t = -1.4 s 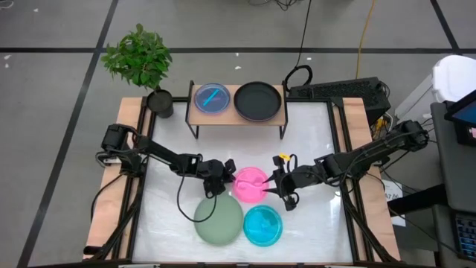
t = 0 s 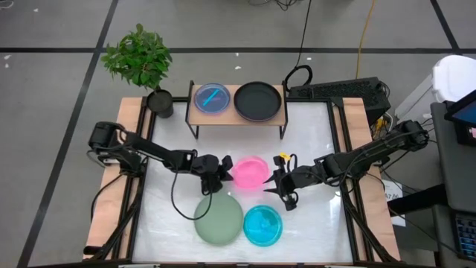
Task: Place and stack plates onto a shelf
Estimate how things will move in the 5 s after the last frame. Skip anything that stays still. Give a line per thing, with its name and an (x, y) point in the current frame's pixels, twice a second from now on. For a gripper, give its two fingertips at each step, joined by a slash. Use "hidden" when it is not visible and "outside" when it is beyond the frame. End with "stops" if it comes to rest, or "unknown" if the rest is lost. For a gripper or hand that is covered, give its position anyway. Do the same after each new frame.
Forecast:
pink translucent plate: (250, 172) (248, 151) (246, 130) (245, 109) (228, 99) (213, 92) (210, 92) (211, 95) stops
robot's left gripper: (232, 179)/(232, 179) (228, 169)/(228, 169) (228, 151)/(228, 151) (228, 124)/(228, 124) (215, 108)/(215, 108) (205, 108)/(205, 108) (203, 108)/(203, 108) (204, 108)/(204, 109) (205, 109)/(205, 110) (206, 108)/(206, 114) (207, 143)/(207, 149)
robot's right gripper: (263, 189)/(262, 183) (272, 194)/(271, 188) (276, 197)/(274, 191) (277, 200)/(275, 193) (279, 205)/(277, 198) stops

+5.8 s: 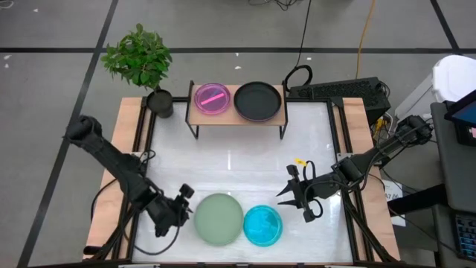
pale green plate: (219, 219) (219, 219) (219, 219) (221, 213) (224, 205) (227, 197) (228, 189) (229, 184) (230, 182) (232, 183) (236, 178)
robot's left gripper: (193, 212)/(189, 217) (194, 221)/(190, 226) (199, 225)/(195, 229) (199, 225)/(198, 226) (204, 216)/(204, 217) (209, 207)/(209, 207) (212, 199)/(211, 200) (212, 198)/(212, 198) (214, 196)/(213, 196) (216, 196)/(216, 197) (223, 191)/(218, 197)
robot's right gripper: (278, 203)/(276, 197) (276, 200)/(275, 194) (276, 201)/(275, 194) (277, 201)/(275, 194) (268, 202)/(266, 196) (258, 206)/(256, 200) (252, 205)/(250, 200) (248, 198)/(246, 193) (248, 195)/(247, 193) stops

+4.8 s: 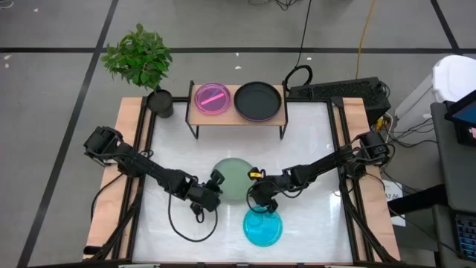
pale green plate: (234, 179) (243, 176) (253, 167) (252, 145) (254, 123) (255, 101) (256, 98) stops
robot's left gripper: (222, 192)/(219, 196) (229, 187)/(225, 198) (229, 189)/(229, 203) (226, 194)/(227, 208) (227, 191)/(228, 205) (225, 191)/(227, 205) (224, 190)/(226, 204) (224, 190)/(226, 204) (224, 191)/(226, 205) (226, 202)/(224, 216) (234, 213)/(228, 225)
robot's right gripper: (247, 195)/(247, 195) (252, 195)/(252, 195) (264, 192)/(264, 192) (261, 168)/(261, 168) (259, 125)/(259, 125) (257, 119)/(257, 119) (258, 119)/(258, 119) (259, 119)/(259, 117) (259, 119)/(259, 113) (263, 147)/(263, 140) (272, 174)/(272, 167)

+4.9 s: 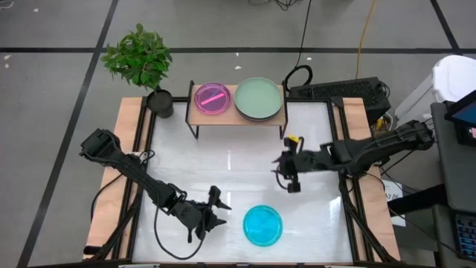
blue translucent plate: (263, 226) (263, 226) (263, 226) (263, 226) (263, 226) (263, 226) (263, 225) (263, 221) (257, 203) (242, 165) (226, 121)
robot's left gripper: (230, 209)/(226, 222) (241, 219)/(234, 229) (246, 224)/(241, 228) (247, 220)/(242, 221) (246, 222)/(243, 223) (245, 225)/(242, 225) (244, 225)/(242, 225) (244, 223)/(243, 223) (238, 210)/(238, 210) (226, 178)/(226, 178) (218, 139)/(217, 139)

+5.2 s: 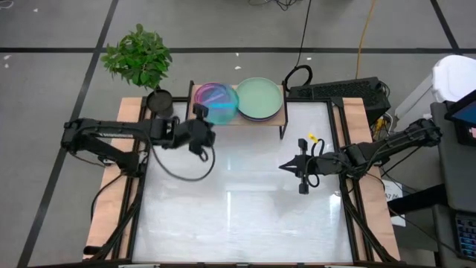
blue translucent plate: (219, 103) (213, 92) (211, 90) (212, 93) (212, 95) stops
robot's left gripper: (213, 125)/(213, 125) (208, 111)/(208, 111) (206, 109)/(206, 109) (208, 107)/(208, 108) (208, 109)/(208, 110) (208, 108)/(209, 112) (208, 117)/(210, 121) (205, 151)/(205, 155) (198, 159)/(198, 163) (190, 164)/(190, 164) (187, 170)/(187, 170)
robot's right gripper: (279, 166)/(279, 166) (280, 166)/(280, 166) (280, 167)/(280, 167) (280, 167)/(280, 167) (280, 167)/(280, 167) (280, 167)/(280, 167) (280, 168)/(280, 168) (280, 169)/(280, 169) (285, 169)/(285, 169) (289, 168)/(289, 168) (291, 172)/(291, 172)

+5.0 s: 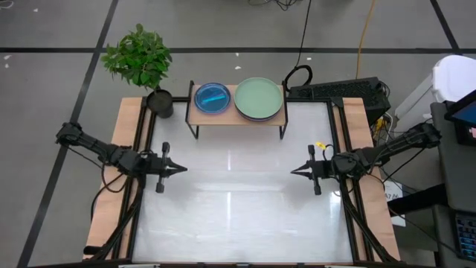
robot's left gripper: (187, 170)/(187, 170) (187, 172)/(187, 172) (187, 173)/(187, 173) (185, 170)/(185, 170) (185, 168)/(185, 169) (185, 168)/(185, 168) (185, 168)/(185, 168) (186, 166)/(186, 166) (186, 161)/(186, 161) stops
robot's right gripper: (291, 172)/(291, 172) (292, 175)/(292, 175) (292, 175)/(292, 175) (296, 176)/(296, 176) (300, 171)/(300, 171) (298, 166)/(298, 166) (297, 157)/(297, 157) stops

